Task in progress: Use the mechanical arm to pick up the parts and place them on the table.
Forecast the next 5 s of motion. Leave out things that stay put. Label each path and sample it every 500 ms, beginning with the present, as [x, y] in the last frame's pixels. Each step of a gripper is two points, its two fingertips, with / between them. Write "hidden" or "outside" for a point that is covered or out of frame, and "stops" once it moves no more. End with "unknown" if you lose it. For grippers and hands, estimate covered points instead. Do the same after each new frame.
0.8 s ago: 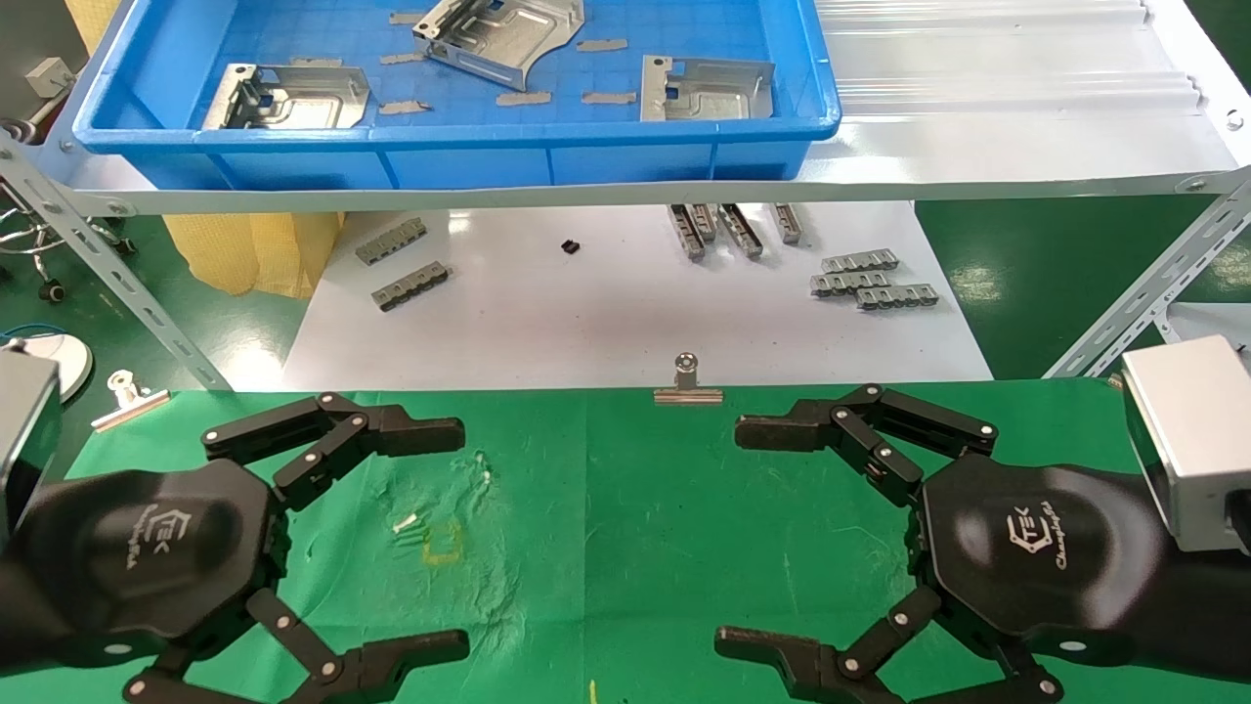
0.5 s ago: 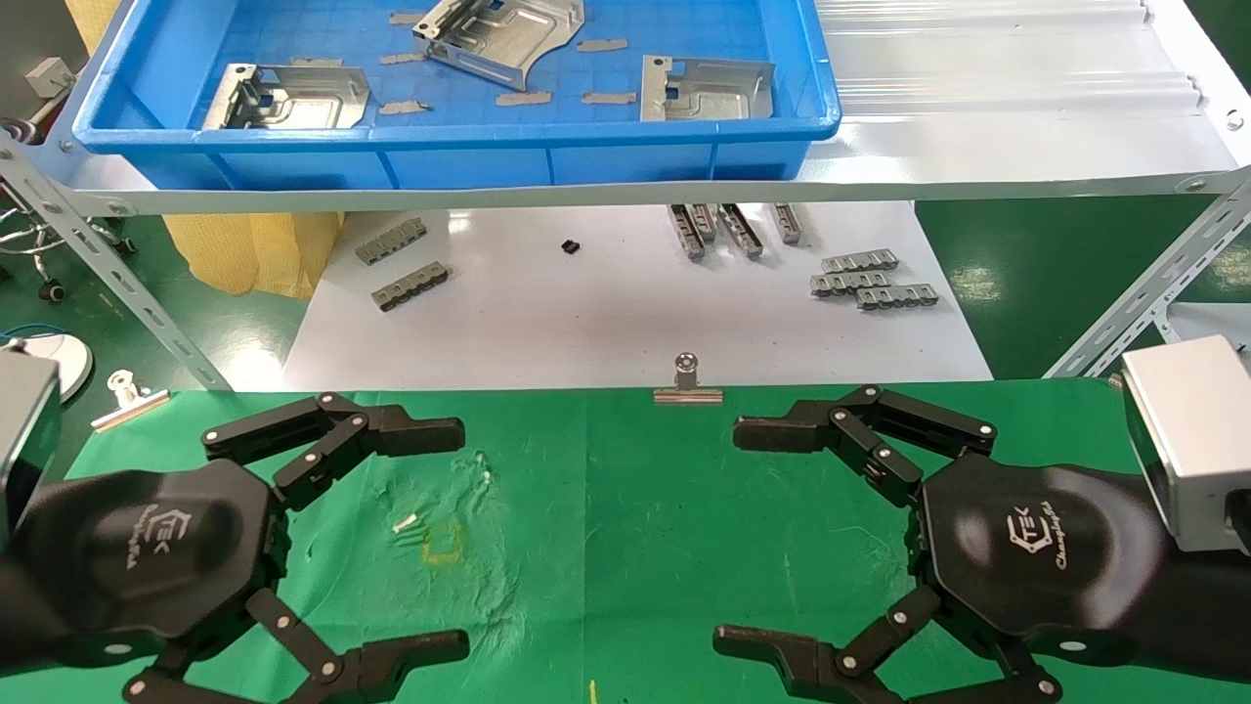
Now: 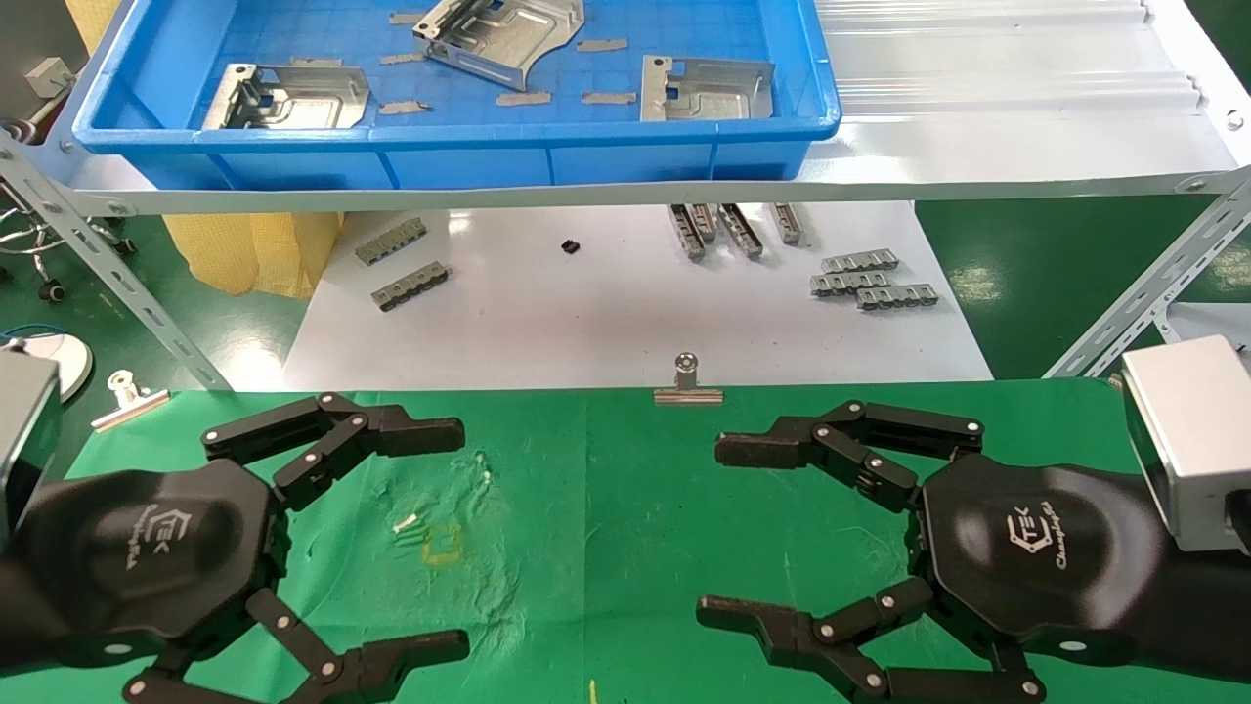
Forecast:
silver stamped metal plate with curved edge: [500, 31] [500, 31] [500, 31] [500, 31] [500, 31] [500, 31] [492, 13] [522, 131] [529, 353] [409, 514] [418, 537]
left gripper: [463, 434]/[467, 643] [471, 327]/[495, 508] [485, 210]/[495, 336] [499, 93]/[495, 163] [508, 3]/[491, 27] [489, 10]/[479, 27] outside outside [557, 263]/[570, 286] [446, 446]/[449, 463] [441, 478]/[441, 492]
right gripper: [715, 450]/[698, 610] [696, 487]/[686, 559] [695, 496]/[687, 549] [693, 505]/[689, 538] [692, 512]/[690, 530] [692, 509]/[689, 532] [698, 484]/[688, 560] [715, 454]/[698, 601] [734, 434]/[712, 636] stops

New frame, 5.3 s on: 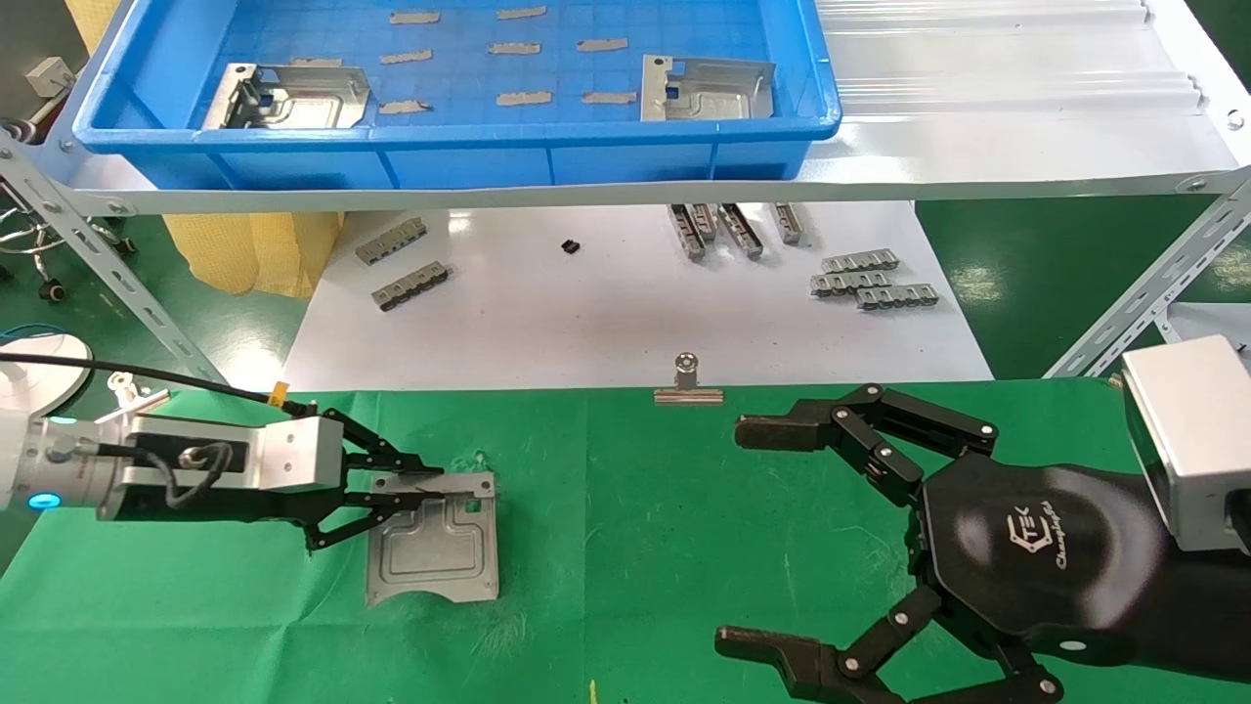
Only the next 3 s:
left gripper: [444, 475]/[444, 493] [471, 421]/[478, 475] [466, 370]/[485, 460] [459, 344]/[485, 453] [455, 342]/[482, 463] [452, 358]/[475, 503] [455, 391]/[469, 567]

